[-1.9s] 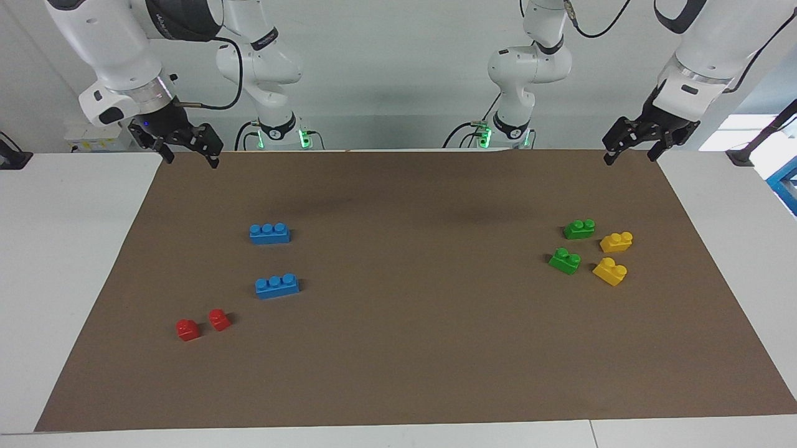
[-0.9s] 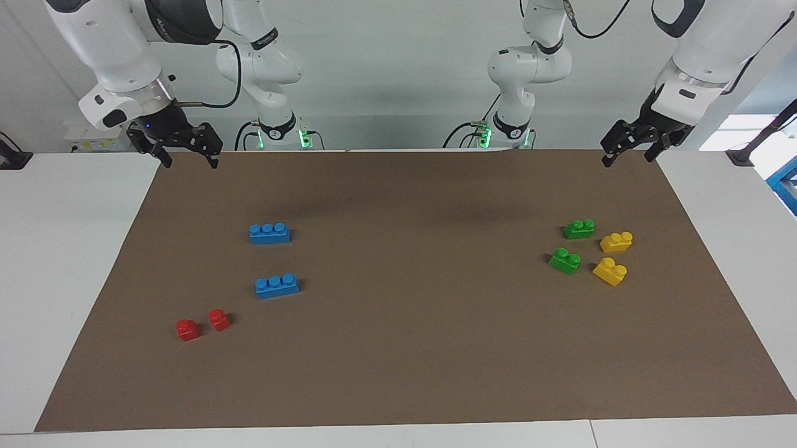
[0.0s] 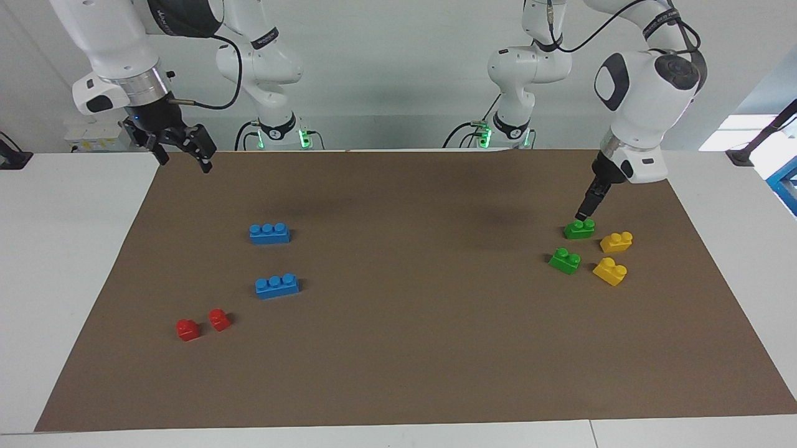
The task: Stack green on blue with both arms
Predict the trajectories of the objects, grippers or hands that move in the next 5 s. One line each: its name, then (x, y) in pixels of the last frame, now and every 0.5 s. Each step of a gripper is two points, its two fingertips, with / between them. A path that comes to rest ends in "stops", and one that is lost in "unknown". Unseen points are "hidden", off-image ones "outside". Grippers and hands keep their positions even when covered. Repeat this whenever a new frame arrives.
green two-stud brick: (564, 260) (564, 260) (564, 260) (564, 260) (564, 260) (564, 260) (564, 260) (564, 260) (564, 260) (567, 259) (571, 244)
robot's left gripper: (582, 217)/(595, 194) (570, 255)/(578, 230) (565, 266)/(574, 241) (567, 272)/(575, 247) (566, 274)/(575, 249) (579, 277)/(585, 252) (572, 280)/(579, 255) (570, 280)/(577, 256) (569, 275)/(572, 266) (570, 276)/(573, 267) (581, 261)/(584, 251)
robot's right gripper: (167, 162)/(207, 169) (192, 184)/(218, 203) (228, 222)/(239, 249) (242, 248)/(245, 280) (253, 261)/(254, 294) (260, 272)/(262, 303) (266, 275)/(268, 306) (265, 279)/(266, 309) (266, 279)/(267, 308) (269, 286)/(270, 304) (274, 290)/(275, 301)

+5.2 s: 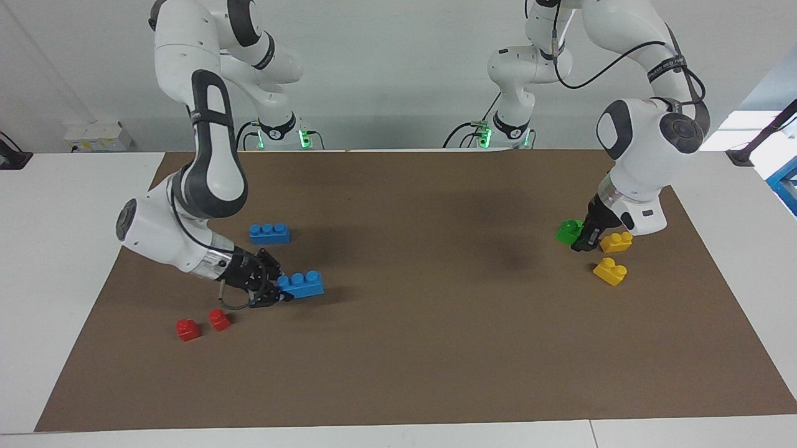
blue three-stud brick: (301, 285) (396, 267) (417, 264) stops
green two-stud brick: (572, 233) (562, 211) (530, 214) (474, 229) (436, 244) (425, 249) stops
robot's left gripper: (577, 249)/(581, 239) (570, 226)/(570, 215) (545, 225)/(543, 213) (483, 243)/(482, 232) (444, 257)/(443, 247) (436, 263)/(435, 252) (434, 259)/(433, 249) (433, 263)/(433, 252) (436, 266)/(434, 253) (458, 269)/(455, 241) (511, 258)/(508, 229)
robot's right gripper: (291, 286)/(291, 298) (389, 265)/(389, 277) (406, 263)/(405, 275) (404, 264)/(404, 275) (408, 261)/(409, 271) (408, 260)/(409, 271) (408, 260)/(409, 270) (407, 260)/(409, 271) (407, 260)/(408, 271) (405, 260)/(407, 273) (352, 267)/(351, 298)

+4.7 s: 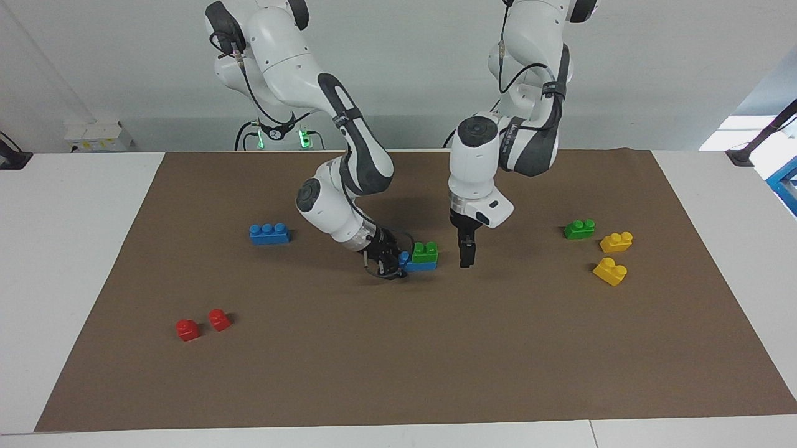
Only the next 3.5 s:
robot's left gripper: (479, 262)/(476, 233) (537, 254)/(537, 224) (599, 218)/(617, 195) (604, 184)/(640, 173) (606, 152)/(642, 144) stops
robot's right gripper: (389, 262)/(390, 285) (310, 273)/(309, 303) (227, 263)/(245, 283) (184, 213)/(220, 220) (169, 157)/(213, 161) (163, 159)/(209, 163) stops

